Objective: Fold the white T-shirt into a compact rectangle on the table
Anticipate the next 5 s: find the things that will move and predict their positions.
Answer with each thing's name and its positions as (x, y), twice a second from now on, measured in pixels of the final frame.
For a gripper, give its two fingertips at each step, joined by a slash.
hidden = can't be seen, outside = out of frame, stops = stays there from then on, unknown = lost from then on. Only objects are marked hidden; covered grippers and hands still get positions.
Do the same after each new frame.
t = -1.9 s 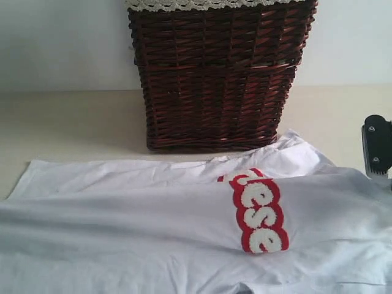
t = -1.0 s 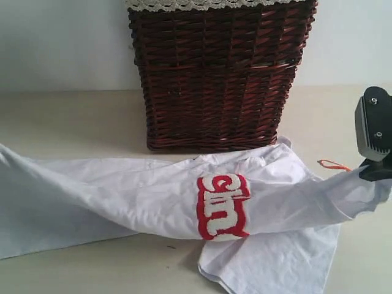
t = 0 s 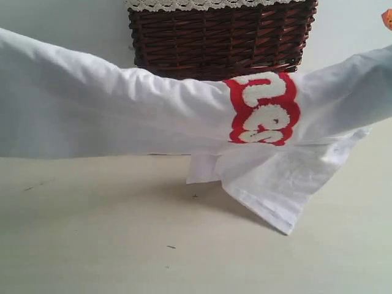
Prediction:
white T-shirt with red lettering: (181, 118) (184, 145) (199, 230) (211, 256) (224, 282) (233, 293) (214, 273) (196, 242) (209, 226) (222, 210) (233, 197)
robot's right gripper: outside outside outside outside outside outside outside outside outside (382, 108)/outside (391, 71)/outside

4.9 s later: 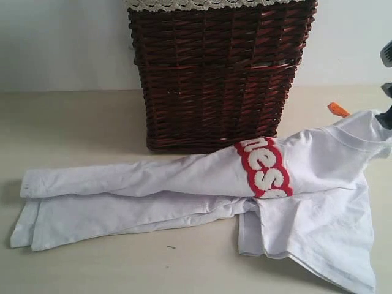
white T-shirt with red lettering: (233, 197) (233, 197) (233, 197) (233, 197) (230, 205) (228, 208) (226, 209) (225, 209) (225, 213) (225, 215) (222, 212)
robot's left gripper: outside (7, 146)/(35, 201) (56, 205)/(56, 205) (72, 227)/(72, 227) outside (96, 265)/(96, 265) outside (108, 254)/(108, 255) outside outside (88, 266)/(88, 266)
robot's right gripper: (382, 92)/outside outside outside outside (390, 116)/(390, 116) (373, 128)/(373, 128) (370, 127)/(371, 127) (367, 124)/(367, 124) (366, 118)/(366, 118) (368, 112)/(368, 112) (367, 113)/(367, 113)

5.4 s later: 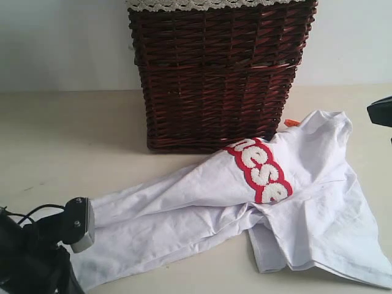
white T-shirt with red lettering: (222, 213) (221, 213) (221, 213) (219, 213) (225, 219) (240, 222) (243, 217) (236, 212) (233, 209) (232, 210) (227, 222)
robot's left gripper: outside (83, 200)/(83, 201) (54, 210)/(54, 211) (64, 206)/(65, 206) (81, 232)/(81, 232) (96, 255)/(96, 255) (92, 221)/(92, 221) (97, 169)/(97, 170) (118, 183)/(119, 183) (106, 252)/(106, 252) outside
robot's right gripper: (369, 114)/(369, 113) (345, 178)/(345, 178) (347, 171)/(347, 171) (311, 205)/(312, 205) (350, 226)/(350, 226) (373, 225)/(373, 225) (373, 225)/(373, 225) (372, 226)/(372, 225) (372, 223)/(372, 222) (370, 219)/(370, 219) (378, 199)/(378, 199)

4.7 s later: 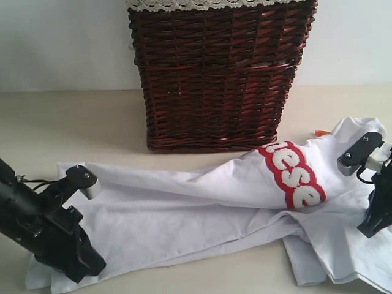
white T-shirt with red lettering: (232, 211) (224, 224) (220, 227) (219, 227) (219, 227) (219, 226) stops
robot's left gripper: (100, 272)/(101, 273) outside (125, 215)/(125, 215) (224, 204)/(225, 205) (257, 235)/(257, 235) (252, 252)/(252, 253) (238, 232)/(239, 233) (218, 184)/(218, 184) (218, 255)/(218, 255) (224, 210)/(224, 211) (237, 258)/(237, 258)
robot's right gripper: (371, 218)/(371, 218) (374, 187)/(374, 187) (311, 199)/(311, 199) (301, 229)/(301, 229) (303, 233)/(303, 233) (305, 239)/(306, 239) (306, 241)/(306, 241) (306, 243)/(306, 243) (307, 246)/(307, 246) (319, 206)/(319, 206) (350, 192)/(351, 192)

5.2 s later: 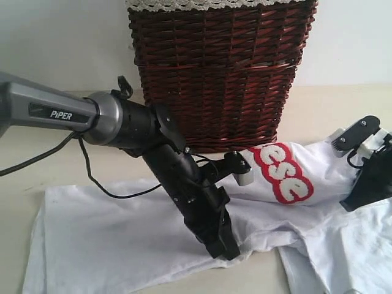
white T-shirt with red lettering: (221, 222) (225, 219) (225, 219) (225, 220) (223, 224) (221, 228) (218, 231) (214, 232) (208, 232) (204, 230) (203, 230)
robot's left gripper: (236, 259)/(236, 260) (235, 270)/(235, 270) (244, 237)/(244, 237) (201, 206)/(201, 206) (198, 226)/(198, 227) (199, 207)/(199, 207) (186, 230)/(186, 231) (140, 282)/(140, 283) (103, 281)/(103, 281) (104, 230)/(104, 231) (109, 204)/(109, 204)
robot's right gripper: (358, 190)/(358, 189) (365, 183)/(365, 183) (331, 186)/(331, 185) (323, 222)/(323, 222) (335, 259)/(335, 259) (355, 214)/(355, 214) (340, 212)/(340, 212) (339, 209)/(340, 209) (342, 210)/(342, 210) (346, 220)/(346, 220) (349, 222)/(349, 222)

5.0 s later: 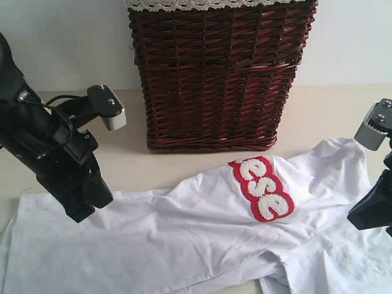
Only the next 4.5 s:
robot's left gripper: (109, 201)/(109, 201) (111, 120)/(111, 120) (140, 138)/(140, 138) (135, 174)/(136, 174) (115, 113)/(115, 113) (110, 126)/(110, 127) (104, 214)/(104, 215) (111, 229)/(111, 229) (112, 231)/(112, 231) (113, 239)/(113, 240)
robot's right gripper: (350, 222)/(350, 222) (383, 221)/(383, 220) outside outside outside outside outside outside/(377, 263) outside/(355, 271) outside/(327, 276)

